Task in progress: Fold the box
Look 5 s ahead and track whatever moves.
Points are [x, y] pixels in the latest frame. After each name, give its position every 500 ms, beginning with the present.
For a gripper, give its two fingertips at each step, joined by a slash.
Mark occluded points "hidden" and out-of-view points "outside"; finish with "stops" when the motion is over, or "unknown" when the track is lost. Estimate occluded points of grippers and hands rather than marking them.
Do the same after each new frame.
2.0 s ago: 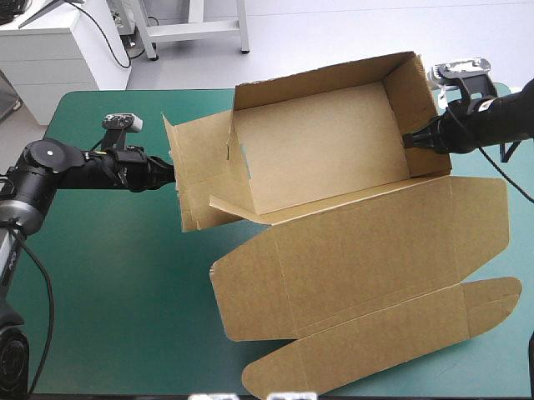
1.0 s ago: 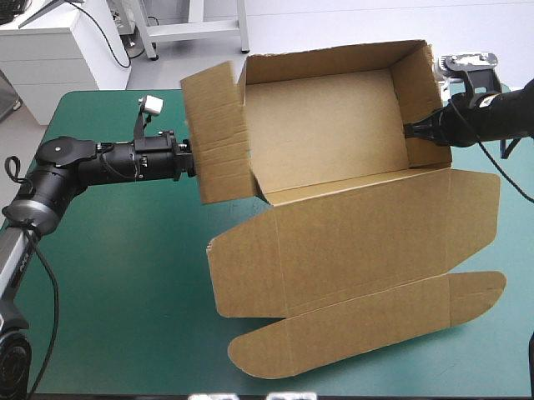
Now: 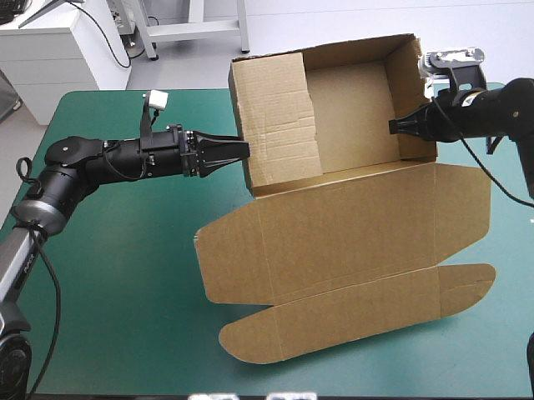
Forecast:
brown cardboard box: [340, 199] [326, 194] [320, 193] [314, 192] [315, 205] [315, 237] [308, 257] [301, 265] stops
left gripper: [249, 147]/[249, 153] [248, 146]/[248, 152] [240, 145]/[238, 148] [233, 143]/[228, 144] [230, 155]/[225, 155] [232, 179]/[227, 179] [231, 194]/[226, 194] [229, 200]/[224, 200] [241, 205]/[213, 196] [229, 196]/[202, 185] [196, 184]/[166, 168]
right gripper: [406, 128]/[412, 127] [390, 130]/[397, 129] [385, 130]/[391, 130] [380, 131]/[386, 130] [377, 143]/[383, 142] [372, 166]/[379, 165] [363, 185]/[369, 184] [357, 196]/[362, 195] [344, 202]/[376, 196] [342, 201]/[382, 193] [347, 186]/[389, 178]

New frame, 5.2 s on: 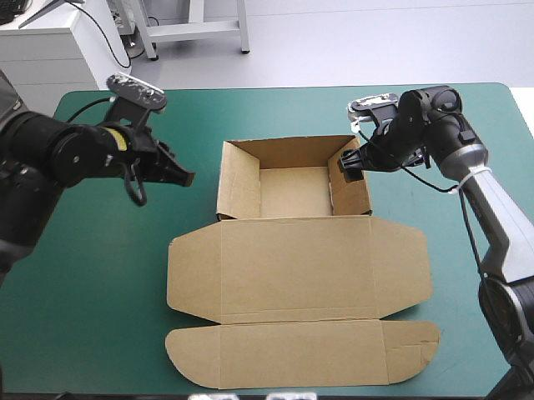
brown cardboard box: [299, 266] [299, 266] [299, 266] [319, 275] [344, 263] [398, 249] [459, 237] [477, 235] [483, 235] stops
left gripper: [180, 179]/[149, 160] [148, 288]/[126, 259] [138, 348]/[118, 320] [134, 350]/[114, 321] [133, 350]/[114, 321] [132, 350]/[112, 321] [130, 349]/[110, 320] [129, 350]/[110, 320] [129, 350]/[110, 320] [132, 349]/[113, 318] [138, 346]/[121, 313]
right gripper: [350, 179]/[392, 171] [349, 178]/[391, 170] [342, 194]/[381, 187] [356, 192]/[362, 190] [383, 180]/[389, 179] outside outside outside outside outside outside

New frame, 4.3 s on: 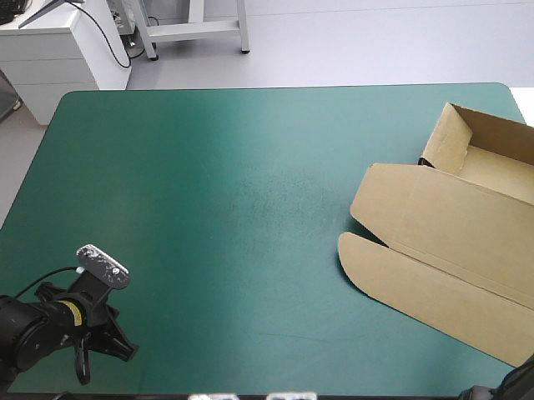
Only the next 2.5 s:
left gripper: [129, 350]/[110, 320] [135, 347]/[118, 315] [141, 345]/[126, 311] [147, 342]/[133, 306] [144, 360]/[132, 318] [141, 377]/[130, 331]
right gripper: outside outside outside [433, 328]/[448, 281] [426, 352]/[442, 303] [419, 376]/[436, 325]

